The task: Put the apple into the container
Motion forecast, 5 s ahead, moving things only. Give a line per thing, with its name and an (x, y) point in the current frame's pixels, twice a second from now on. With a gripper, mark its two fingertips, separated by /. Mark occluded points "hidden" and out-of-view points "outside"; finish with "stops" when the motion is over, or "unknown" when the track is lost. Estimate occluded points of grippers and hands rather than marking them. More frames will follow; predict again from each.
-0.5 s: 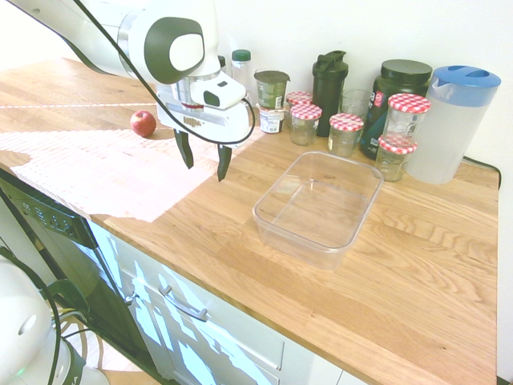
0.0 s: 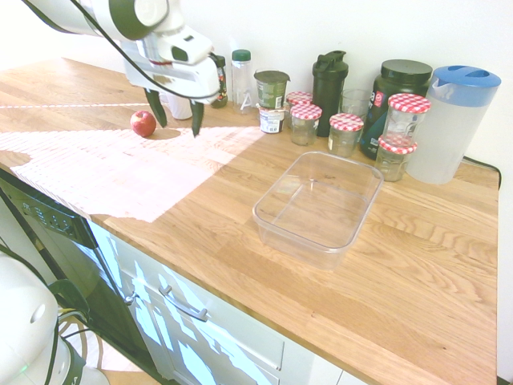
red apple: (143, 124) (143, 124) (143, 124) (143, 124) (143, 124) (146, 115) (172, 84) (239, 87) (292, 132) (324, 185) (319, 190)
gripper: (199, 134)/(169, 125) (152, 102)/(123, 99) (153, 109)/(126, 109) (159, 119)/(133, 120) (159, 123)/(132, 124) (155, 122)/(135, 122) (177, 75)/(156, 74) (253, 92)/(229, 88) (314, 139)/(287, 130) (341, 197)/(311, 183) (331, 200)/(304, 186)

